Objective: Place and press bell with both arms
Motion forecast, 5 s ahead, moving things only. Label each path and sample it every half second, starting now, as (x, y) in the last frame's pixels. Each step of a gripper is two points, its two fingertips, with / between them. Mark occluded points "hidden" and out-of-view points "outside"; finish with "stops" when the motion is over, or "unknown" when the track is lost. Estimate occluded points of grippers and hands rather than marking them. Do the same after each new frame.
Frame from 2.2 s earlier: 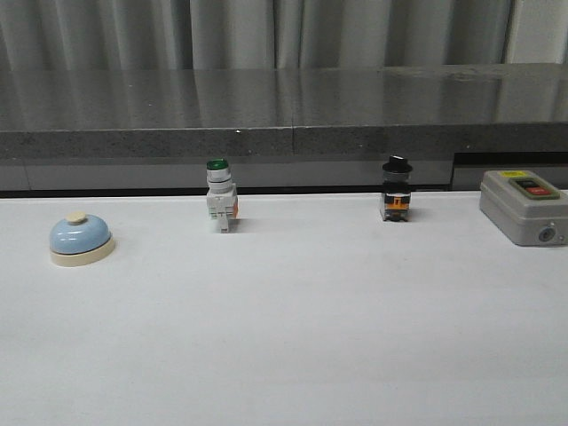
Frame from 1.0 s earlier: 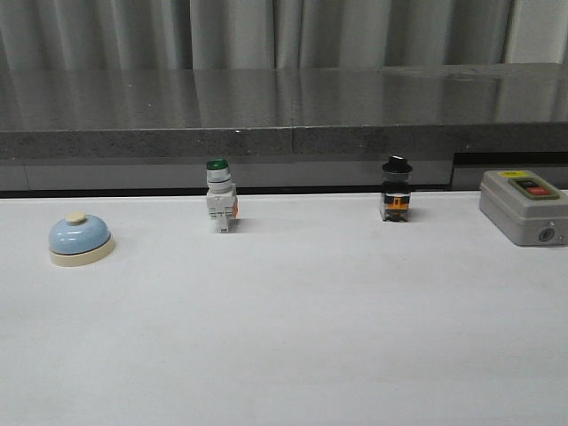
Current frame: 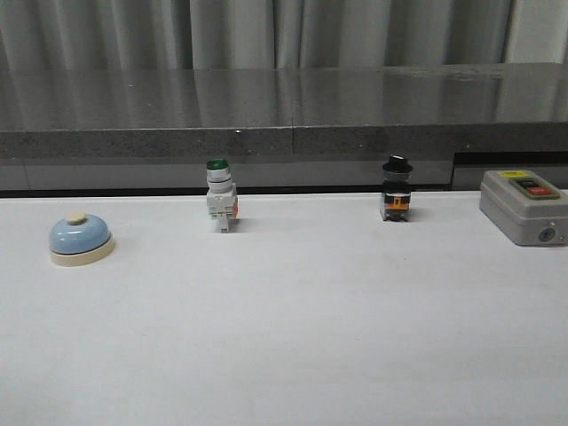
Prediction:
blue bell with cream base: (81, 241) (81, 241) (81, 241) (81, 241) (100, 207) (131, 151) (162, 96) (261, 140) (311, 219) (309, 252) (309, 252)
robot's left gripper: outside outside outside/(52, 178) (36, 239)/(93, 235) (57, 255)/(109, 252) (68, 236)/(108, 234) (150, 107)/(186, 107) (255, 155)/(292, 159) (292, 240)/(329, 250) (289, 241)/(334, 255) (308, 183)/(313, 184)

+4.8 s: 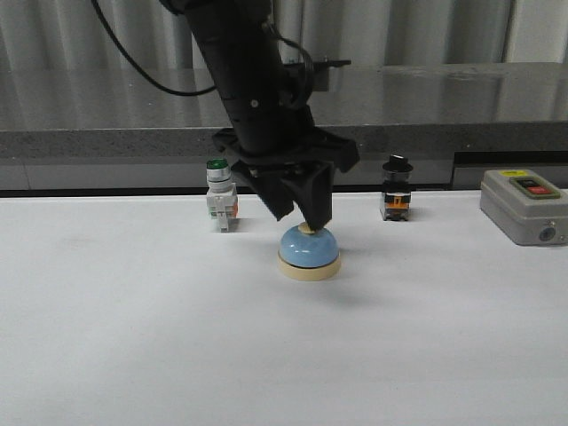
robot's left gripper: (293, 225)/(325, 234) (285, 119)/(285, 119) (119, 48)/(119, 48) outside outside outside stops

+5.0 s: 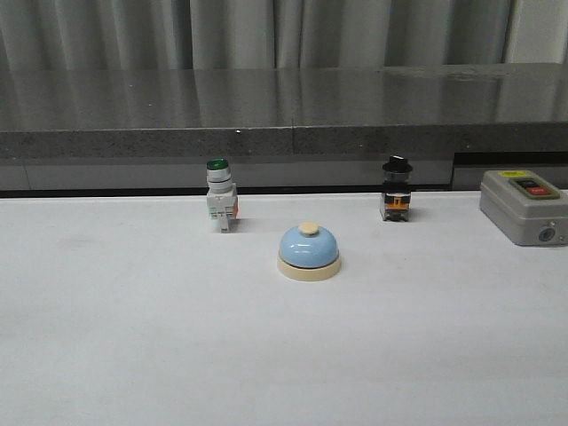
robot's right gripper: outside outside outside outside (547, 90)/(547, 90) (373, 118)/(373, 118) (328, 184)/(328, 184) (314, 235)/(314, 235) (318, 187)/(318, 187) (438, 132)/(438, 132) outside

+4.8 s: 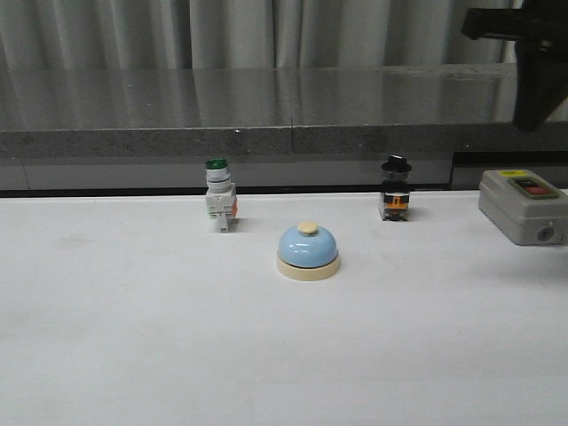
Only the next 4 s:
robot's right gripper: (537, 136)/(537, 136) outside outside outside stops

